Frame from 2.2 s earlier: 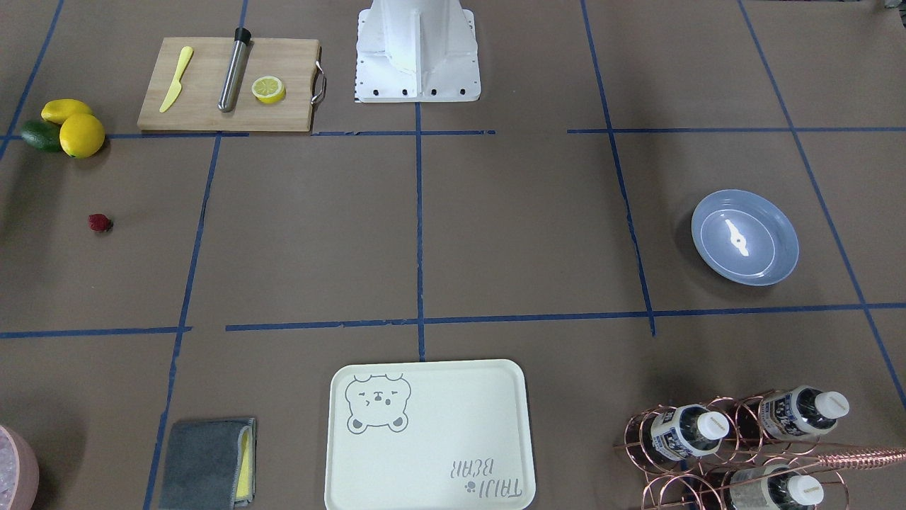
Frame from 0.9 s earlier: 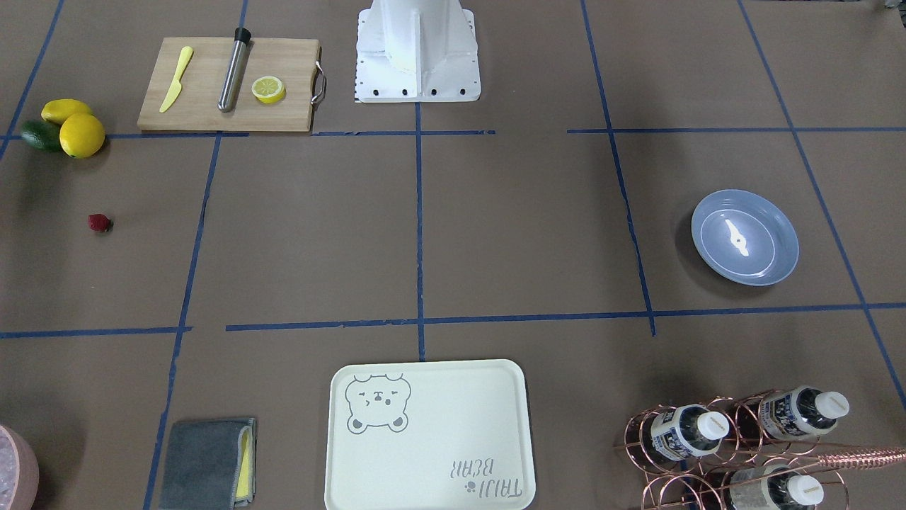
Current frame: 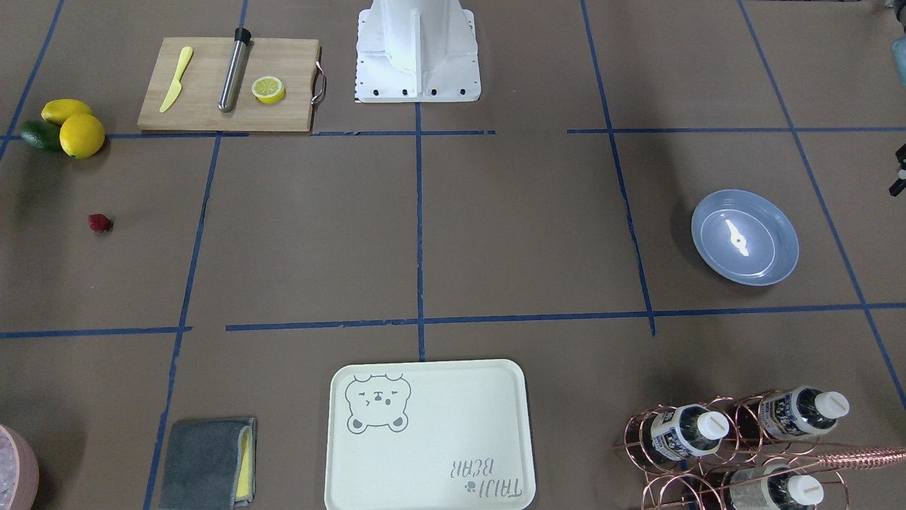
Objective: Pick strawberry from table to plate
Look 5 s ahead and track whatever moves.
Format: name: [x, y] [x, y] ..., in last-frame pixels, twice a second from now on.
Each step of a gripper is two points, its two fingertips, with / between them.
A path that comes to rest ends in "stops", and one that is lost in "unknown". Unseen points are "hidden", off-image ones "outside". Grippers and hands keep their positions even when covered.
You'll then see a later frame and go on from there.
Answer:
blue plate: [745, 238] [745, 238] [745, 238] [745, 238] [702, 230] [649, 219] [576, 212] [453, 213] [420, 212] [415, 210] [412, 210]
robot's left gripper: outside/[895, 196] [857, 239]/[813, 226] [809, 243]/[790, 240] [799, 243]/[781, 240] [784, 241]/[783, 241] [751, 229]/[750, 229] [634, 227]/[633, 227] [496, 228]/[494, 228] [471, 226]/[470, 226] stops

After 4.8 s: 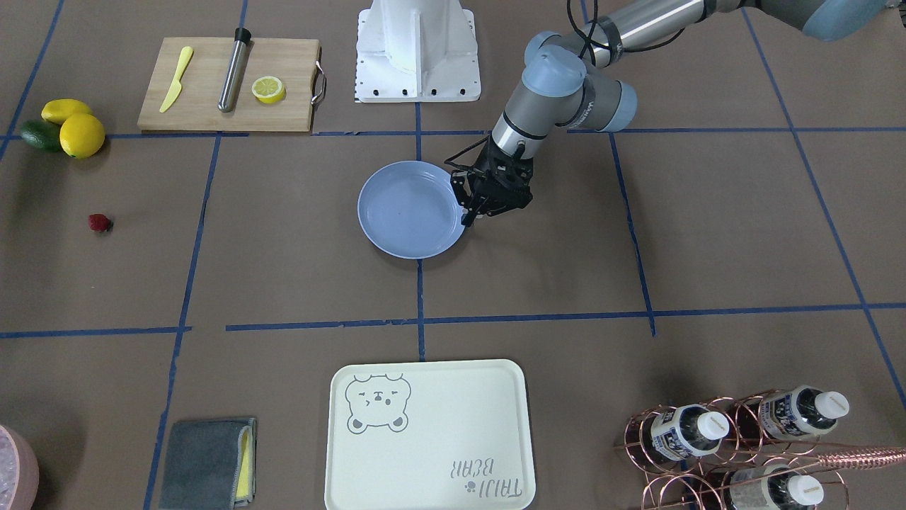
robot's left gripper: [465, 223]/[463, 223] [469, 225]/[465, 223] [494, 231]/[465, 220] [647, 249]/[598, 225] [899, 244]/[836, 225] outside outside stops
robot's right gripper: outside outside outside outside outside [12, 187]/outside [74, 191]/[12, 205] [112, 210]/[56, 219] [111, 227]/[58, 236] [124, 221]/[75, 231] [125, 221]/[80, 230]

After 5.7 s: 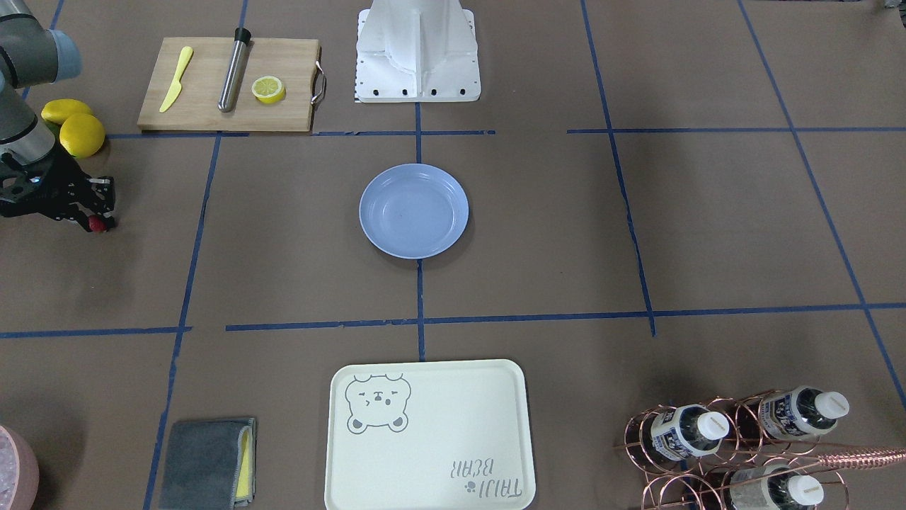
red strawberry: [99, 222] [193, 214] [288, 205] [374, 198] [391, 204] [408, 210] stops
robot's right gripper: [114, 225]/[90, 230] [136, 220]/[119, 224] [265, 218]/[247, 222] [390, 206]/[372, 207] [424, 219]/[407, 218] [421, 219]/[405, 218] [421, 219]/[405, 218] [423, 218]/[404, 217] [426, 222]/[377, 221] [246, 263]/[180, 272] outside

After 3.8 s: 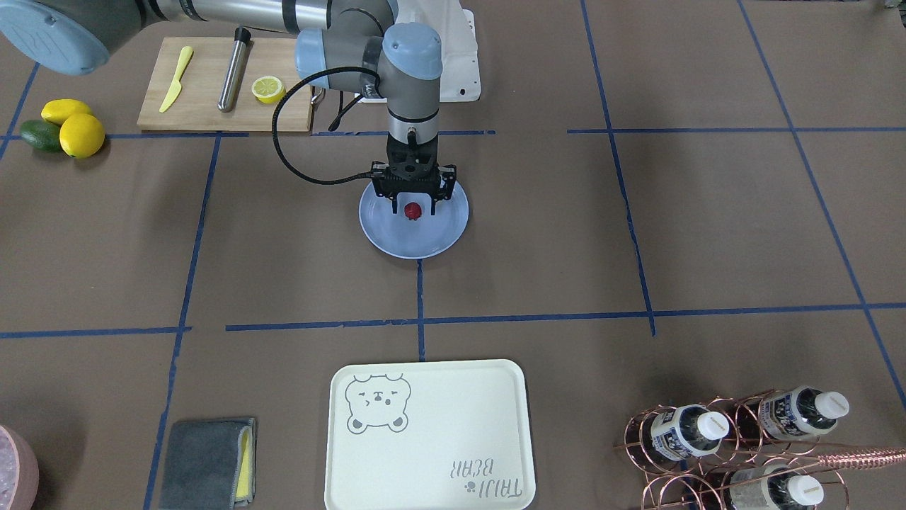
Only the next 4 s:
robot's right gripper: [431, 216]/[397, 215] [363, 243]/[307, 246] [74, 268]/outside outside outside outside stops

